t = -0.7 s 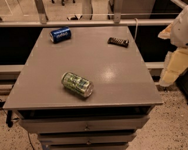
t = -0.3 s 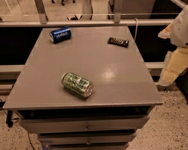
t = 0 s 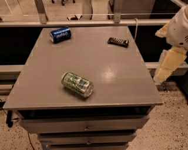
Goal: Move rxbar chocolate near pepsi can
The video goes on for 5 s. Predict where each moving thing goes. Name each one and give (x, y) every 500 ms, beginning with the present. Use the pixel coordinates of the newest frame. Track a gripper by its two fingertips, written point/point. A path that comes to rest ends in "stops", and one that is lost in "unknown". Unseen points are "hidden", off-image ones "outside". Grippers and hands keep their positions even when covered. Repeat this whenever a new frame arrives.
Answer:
black rxbar chocolate bar: (118, 42) (118, 42) (118, 42) (118, 42) (118, 42) (118, 42) (118, 42) (119, 42) (119, 42) (115, 42) (112, 40)
robot gripper: (157, 81)/(156, 34) (144, 68)/(150, 31) (132, 57)/(145, 30) (125, 50)/(140, 28) (121, 47)/(137, 28) (119, 48)/(135, 31) (119, 47)/(132, 34) (119, 45)/(127, 37) (120, 44)/(123, 39) (117, 42)/(119, 38) (114, 39)/(114, 36)

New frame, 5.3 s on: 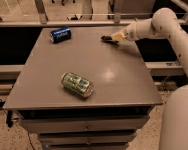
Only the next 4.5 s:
black rxbar chocolate bar: (110, 39) (101, 36) (92, 33) (88, 34) (83, 34) (80, 35) (77, 36) (75, 38) (75, 42) (75, 42)
robot gripper: (112, 38)/(112, 35) (103, 35)/(103, 32) (95, 31)/(95, 29) (90, 32)/(90, 29) (86, 32)/(85, 29) (81, 33)/(81, 30) (78, 34)/(78, 31) (75, 37)/(77, 30) (74, 44)/(80, 25) (82, 44)/(90, 24)

